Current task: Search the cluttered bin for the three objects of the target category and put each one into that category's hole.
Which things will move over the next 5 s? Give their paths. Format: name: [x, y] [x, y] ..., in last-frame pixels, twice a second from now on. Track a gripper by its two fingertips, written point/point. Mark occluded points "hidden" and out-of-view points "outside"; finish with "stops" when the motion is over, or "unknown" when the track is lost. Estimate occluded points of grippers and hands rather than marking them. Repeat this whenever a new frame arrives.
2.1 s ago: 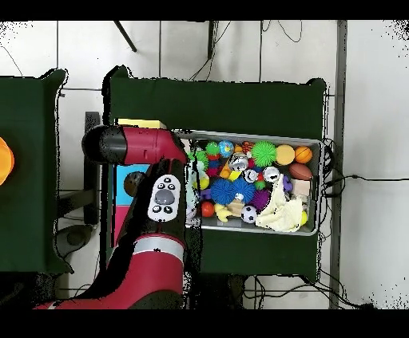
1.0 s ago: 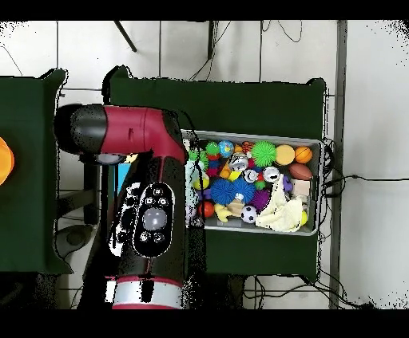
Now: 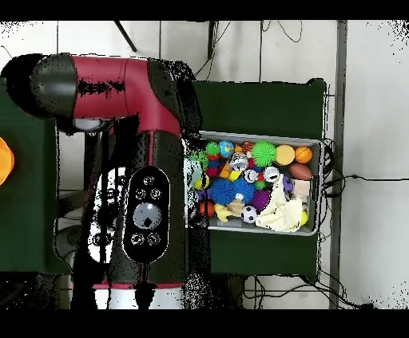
gripper: [115, 103]/[115, 103] [127, 101]/[127, 101] [144, 104]/[144, 104] [154, 101]/[154, 101] [150, 101]/[150, 101] [144, 95]/[144, 95] [142, 88]/[142, 88] [144, 91]/[144, 91] [146, 92]/[146, 92] [148, 92]/[148, 92] [152, 92]/[152, 92]

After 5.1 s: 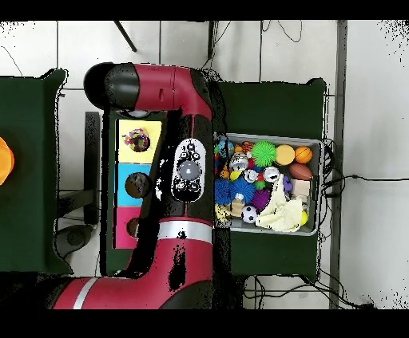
gripper: [152, 92]/[152, 92] [151, 97]/[151, 97] [148, 103]/[148, 103] [149, 105]/[149, 105] [151, 112]/[151, 112] [151, 115]/[151, 115] [143, 114]/[143, 114] [135, 116]/[135, 116] [140, 123]/[140, 123] [142, 126]/[142, 126] [142, 128]/[142, 128]

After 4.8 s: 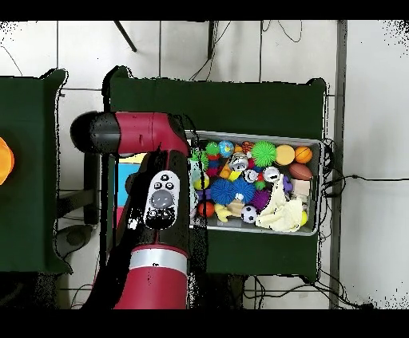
gripper: [142, 127]/[142, 127] [141, 128]/[141, 128] [140, 130]/[140, 130] [141, 136]/[141, 136] [144, 145]/[144, 145] [145, 142]/[145, 142] [142, 134]/[142, 134] [142, 134]/[142, 134] [142, 135]/[142, 135] [134, 146]/[134, 146] [124, 142]/[124, 142]

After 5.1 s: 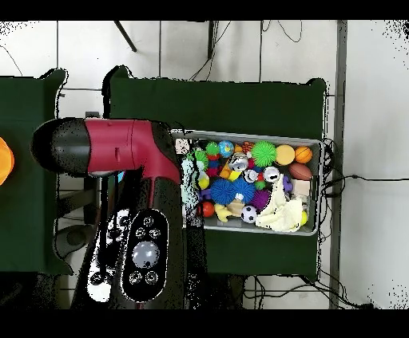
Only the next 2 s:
gripper: [124, 140]/[124, 140] [155, 132]/[155, 132] [196, 129]/[196, 129] [212, 128]/[212, 128] [216, 123]/[216, 123]

